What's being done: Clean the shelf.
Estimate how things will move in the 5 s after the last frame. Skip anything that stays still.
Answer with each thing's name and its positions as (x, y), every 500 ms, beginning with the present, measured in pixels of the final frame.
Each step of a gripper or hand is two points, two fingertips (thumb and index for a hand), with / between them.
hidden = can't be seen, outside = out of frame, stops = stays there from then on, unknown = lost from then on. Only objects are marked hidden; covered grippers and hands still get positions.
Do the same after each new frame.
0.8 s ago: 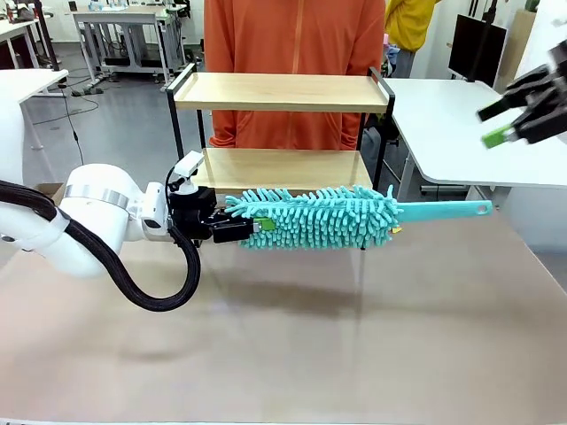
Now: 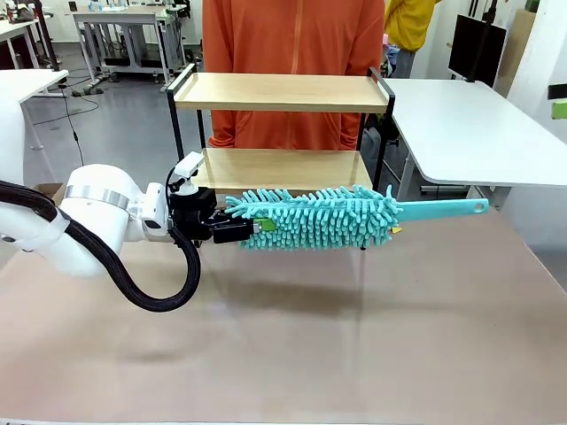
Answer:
turquoise microfiber duster: (338, 216) (249, 148) (161, 80) (73, 12) (55, 48) (50, 86) (53, 118) (54, 120) stops
human hand: outside outside outside outside outside outside outside outside (73, 87)/(96, 120) (101, 94)/(112, 111) (102, 94)/(113, 111)
robot's left gripper: (278, 225)/(280, 221) (267, 159)/(268, 155) (188, 59)/(185, 56) (58, 6)/(50, 4) (21, 43)/(11, 42) (34, 115)/(25, 114) (41, 131)/(32, 131) (39, 132)/(31, 132) (39, 132)/(31, 131) (39, 132)/(31, 131) (48, 129)/(26, 130)

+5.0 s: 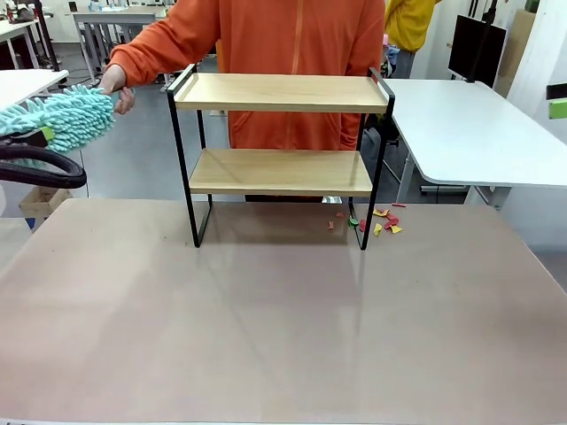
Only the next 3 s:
turquoise microfiber duster: (58, 120) (58, 125) (67, 123) (75, 123) (79, 124) hidden hidden
human hand: (102, 94)/(113, 111) (104, 95)/(115, 112) (113, 94)/(123, 111) (119, 96)/(130, 112) (122, 100)/(132, 115) outside outside
robot's left gripper: (48, 129)/(26, 130) outside outside outside stops

